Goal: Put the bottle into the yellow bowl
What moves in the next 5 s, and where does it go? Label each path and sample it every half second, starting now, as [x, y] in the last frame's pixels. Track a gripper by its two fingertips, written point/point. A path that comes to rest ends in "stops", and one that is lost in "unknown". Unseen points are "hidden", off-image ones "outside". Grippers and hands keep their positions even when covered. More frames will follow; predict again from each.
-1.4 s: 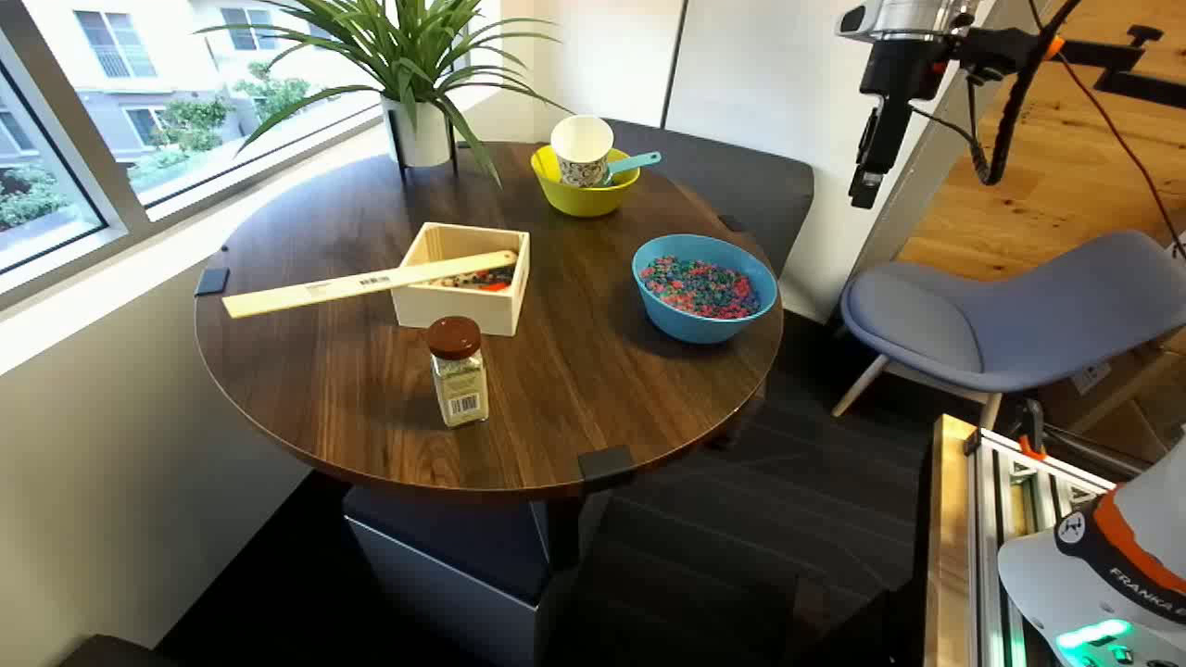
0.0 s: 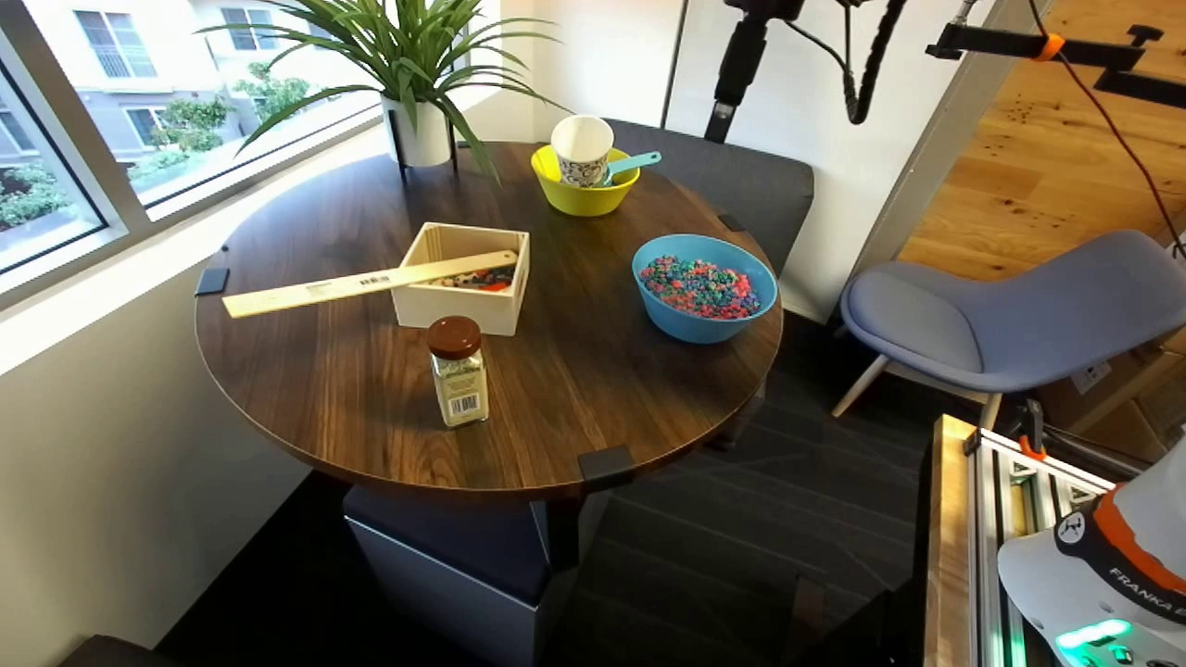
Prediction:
gripper: [720, 126]/[714, 142] [674, 127]/[674, 146] [673, 125]/[674, 144] [689, 189]/[717, 217] [590, 251]/[621, 333] [507, 276]/[524, 378] [465, 298]/[487, 392] [427, 269]/[437, 348] [464, 318]/[483, 391] [448, 335]/[468, 408] [444, 357]/[461, 413]

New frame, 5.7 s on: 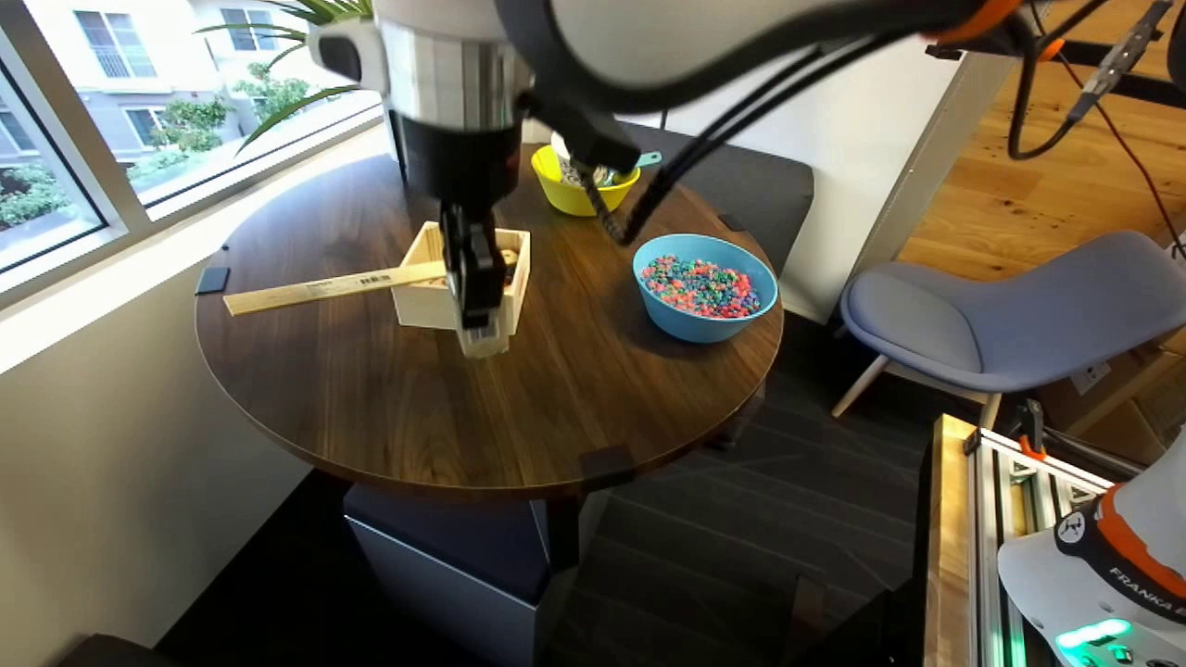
glass spice bottle with brown lid: [478, 304] [495, 214] [523, 128] [564, 68] [585, 55] [593, 81] [606, 112] [622, 134] [623, 147] [619, 155] [617, 159]
white patterned paper cup: [582, 152] [582, 152] [582, 152] [582, 152] [582, 152] [582, 152] [582, 152] [580, 150] [572, 150] [562, 154] [550, 157]
light blue measuring scoop: [621, 169] [621, 169] [621, 169] [621, 169] [621, 169] [621, 169] [621, 169] [623, 174] [606, 179] [596, 178] [589, 178]
gripper: [465, 282]/[476, 318] [501, 193]/[508, 220] [522, 112]/[513, 132] [566, 63]/[547, 78] [600, 27]/[574, 39] [605, 48]/[580, 61] [614, 110]/[595, 124] [629, 128]/[612, 141] [627, 139]/[611, 152] [625, 152]/[609, 165] [622, 150]/[600, 167]

